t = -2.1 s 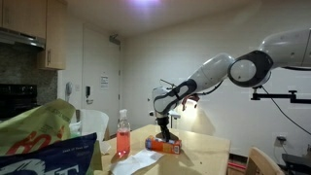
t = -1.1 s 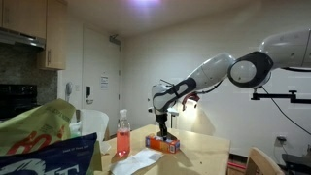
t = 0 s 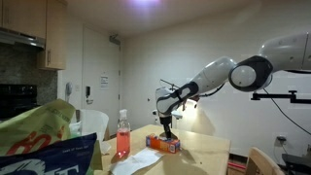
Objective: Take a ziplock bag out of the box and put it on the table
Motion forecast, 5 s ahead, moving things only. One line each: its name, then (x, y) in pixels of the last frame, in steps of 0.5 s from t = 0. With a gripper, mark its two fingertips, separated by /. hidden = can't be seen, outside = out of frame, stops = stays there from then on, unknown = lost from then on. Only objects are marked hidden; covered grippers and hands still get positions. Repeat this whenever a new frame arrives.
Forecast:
gripper: (167, 138)/(169, 142) (168, 140)/(169, 142) (167, 141)/(167, 141) (151, 128)/(151, 128) (144, 122)/(144, 122) (158, 133)/(158, 133) (167, 139)/(167, 139) (170, 139)/(170, 139) (172, 133)/(172, 134) (174, 137)/(174, 137) (173, 142)/(173, 142)

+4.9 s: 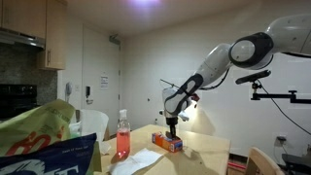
orange ziplock box: (167, 142) (167, 142) (167, 142) (168, 143) (169, 146) (170, 145) (171, 145) (171, 145) (168, 149) stops
gripper: (174, 142)/(174, 142) (172, 141)/(172, 141) (171, 141)/(171, 141) (174, 141)/(172, 144) (176, 140)/(172, 147) (171, 145)/(171, 150) (174, 149)/(174, 150) (174, 150)/(174, 150) (170, 138)/(170, 138) (172, 135)/(172, 135) (176, 139)/(176, 139)

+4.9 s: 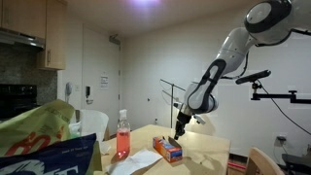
orange ziplock box: (168, 149) (168, 149) (168, 149) (168, 149) (168, 149) (168, 149) (167, 149) (166, 151) (165, 153) (164, 154) (163, 154)
white paper towel: (135, 161) (135, 161) (135, 161) (135, 161) (135, 161) (135, 161) (134, 162) (132, 163) (130, 164) stops
gripper: (175, 139)/(175, 139) (173, 134)/(173, 134) (166, 135)/(166, 135) (171, 143)/(171, 143) (172, 145)/(172, 146) (171, 148)/(171, 148) (173, 150)/(173, 151) (175, 149)/(173, 153) (176, 148)/(174, 154) (174, 149)/(172, 155) (165, 142)/(165, 149)

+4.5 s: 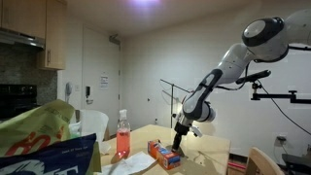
gripper: (173, 148)/(172, 155) (165, 141)/(165, 149) (164, 143)/(164, 149) (165, 145)/(165, 148) (168, 149)/(168, 151) (169, 149)/(169, 152) (166, 150)/(165, 150) (167, 149)/(165, 149) (167, 150)/(164, 149) (166, 151)/(163, 150) (164, 152)/(163, 151)

